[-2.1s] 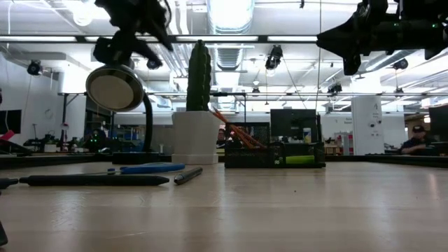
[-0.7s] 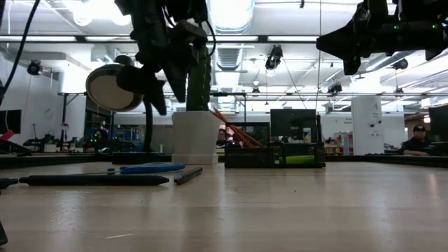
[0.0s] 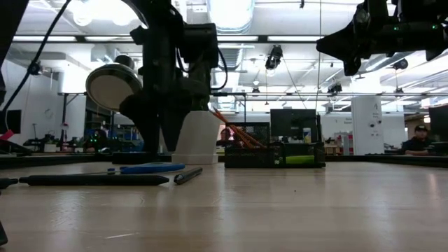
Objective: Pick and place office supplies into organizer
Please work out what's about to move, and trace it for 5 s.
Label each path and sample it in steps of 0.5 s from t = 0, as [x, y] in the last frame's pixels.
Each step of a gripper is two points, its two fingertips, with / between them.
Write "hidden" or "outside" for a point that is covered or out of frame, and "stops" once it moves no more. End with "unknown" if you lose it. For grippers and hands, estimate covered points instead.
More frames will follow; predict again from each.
blue-handled scissors: [134, 169] [134, 169] [134, 169] [135, 170] [137, 170] [137, 170] [137, 170] [135, 170] [158, 148] [198, 112] [237, 76]
robot's left gripper: [168, 147]/[184, 142] [170, 148]/[185, 144] [170, 148]/[185, 145] [168, 160]/[183, 157] [173, 162]/[189, 158] [172, 165]/[184, 163] [170, 167]/[179, 165] [173, 166]/[177, 165] [178, 151]/[182, 150] [210, 105]/[214, 101] [243, 52]/[246, 47]

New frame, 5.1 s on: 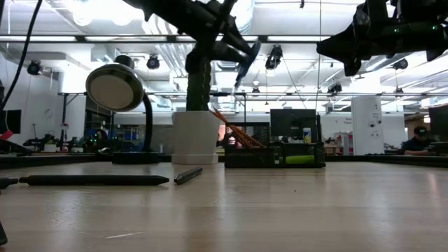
blue-handled scissors: [245, 69] [246, 63] [243, 60] [239, 57] [240, 70] [242, 82] [241, 94] [240, 107] [251, 116] [260, 122] [260, 122]
robot's left gripper: [245, 48]/[247, 44] [240, 38]/[243, 35] [231, 30]/[235, 28] [232, 34]/[235, 32] [234, 45]/[238, 43] [236, 56]/[239, 54] [237, 71]/[240, 70] [235, 82]/[240, 80] [235, 86]/[242, 83] [252, 69]/[258, 63] [265, 26]/[267, 14]

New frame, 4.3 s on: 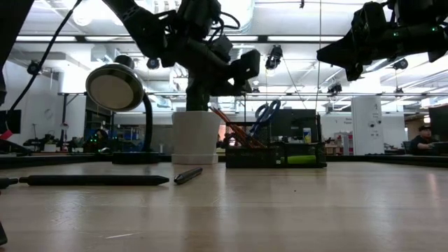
black pen: [94, 180] [94, 180] [94, 180] [94, 180] [94, 180] [94, 180] [94, 180] [94, 180] [97, 180] [104, 160] [153, 120]
robot's left gripper: [240, 80]/[248, 76] [264, 41]/[268, 32] [253, 25]/[254, 10] [203, 33]/[204, 12] [143, 108]/[143, 97] [123, 154]/[120, 149] [123, 172]/[120, 170] [126, 176]/[124, 175] [130, 174]/[130, 174] [133, 149]/[133, 148] [195, 90]/[195, 89]

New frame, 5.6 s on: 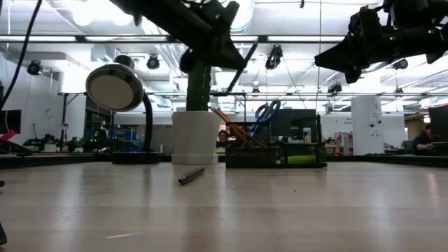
black pen: [242, 67] [250, 86] [244, 90] [242, 106] [240, 117] [242, 119] [252, 129] stops
robot's left gripper: [240, 56]/[241, 55] [245, 74]/[246, 74] [240, 77]/[241, 77] [239, 91]/[240, 91] [241, 95]/[242, 95] [240, 95]/[245, 94] [250, 69]/[257, 65] [251, 23]/[255, 12] [232, 52]/[238, 42] [205, 58]/[209, 55] [235, 83]/[237, 82]

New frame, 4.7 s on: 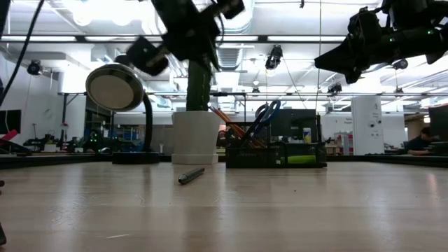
dark grey pen: [191, 176] [191, 176] [191, 176] [191, 176] [191, 176] [191, 176] [191, 176] [191, 176] [182, 175] [178, 169] [213, 150]
robot's left gripper: [223, 68]/[224, 66] [234, 84]/[236, 82] [243, 82]/[257, 65] [213, 120]/[233, 109] [200, 147]/[220, 140] [199, 160]/[219, 154] [205, 167]/[225, 161] [201, 170]/[219, 166] [206, 169]/[208, 169] [210, 160]/[211, 160] [236, 132]/[237, 132]

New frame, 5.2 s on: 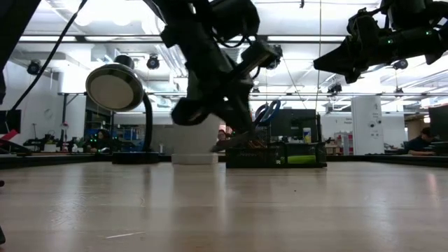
dark grey pen: [236, 141] [277, 114] [264, 91] [252, 82] [245, 93] [241, 106] [237, 120] [240, 125] [245, 127] stops
robot's left gripper: [261, 116]/[261, 115] [283, 83]/[283, 83] [260, 56]/[261, 56] [248, 60]/[248, 59] [244, 73]/[244, 73] [240, 84]/[240, 84] [237, 89]/[240, 88] [240, 80]/[245, 79] [258, 54]/[262, 51] [244, 43]/[248, 38] [156, 78]/[164, 72]

